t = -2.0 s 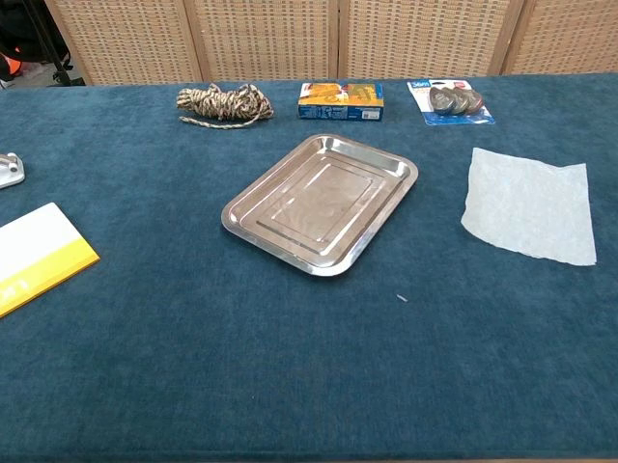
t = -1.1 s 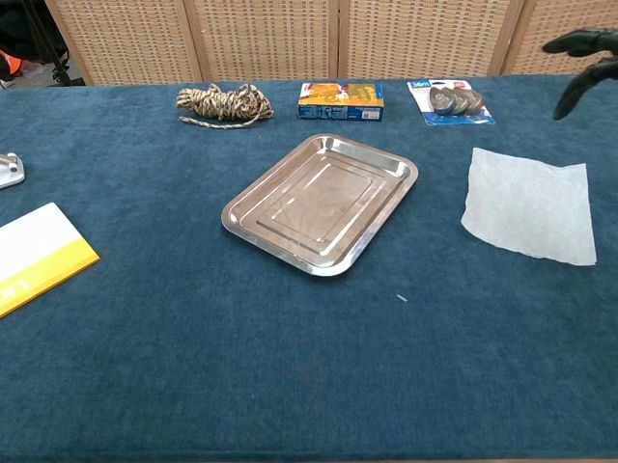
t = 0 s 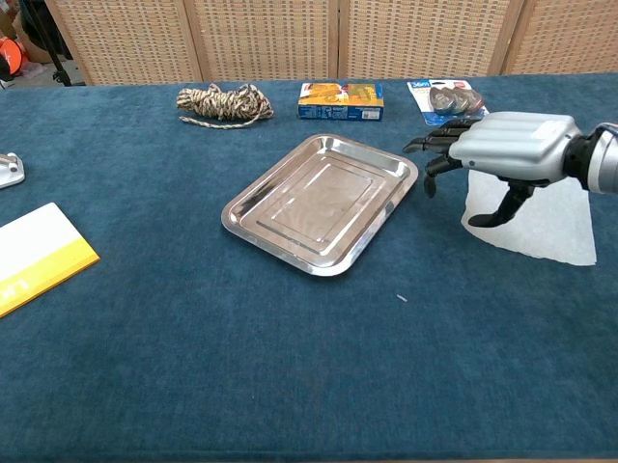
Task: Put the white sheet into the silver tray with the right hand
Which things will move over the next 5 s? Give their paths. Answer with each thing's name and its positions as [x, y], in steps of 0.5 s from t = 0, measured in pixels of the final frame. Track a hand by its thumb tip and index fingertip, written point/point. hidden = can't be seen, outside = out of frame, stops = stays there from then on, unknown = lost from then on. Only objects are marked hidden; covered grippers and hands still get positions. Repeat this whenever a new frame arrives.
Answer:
white paper sheet: [531, 205] [532, 205] [534, 199] [452, 176] [352, 185] [341, 199] [359, 213] [359, 213] [359, 213] [357, 212] [349, 210]
right robot hand: [469, 222]/[431, 197] [474, 226]/[455, 211] [474, 222]/[478, 214] [402, 149]/[408, 140] [288, 158]/[294, 150] [268, 180]/[262, 162] [280, 192]/[216, 111] [291, 137]/[254, 116] [342, 167]/[310, 196] [346, 183]/[318, 212] [339, 190]/[311, 216]

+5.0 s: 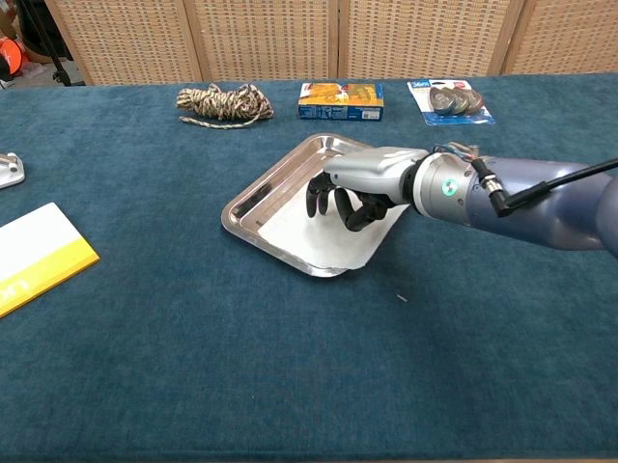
white paper sheet: [349, 209] [347, 208] [347, 208] [342, 207] [330, 204] [326, 194] [324, 201] [322, 202] stops
right robot hand: [339, 190]/[311, 216] [336, 171]/[309, 194] [329, 166]/[299, 190] [343, 193]/[315, 216] [334, 195]/[308, 216] [333, 184]/[309, 205] [330, 192]/[305, 213] [325, 193]/[300, 214] [320, 199]/[294, 214] [310, 228]/[281, 202] [309, 243]/[264, 148]

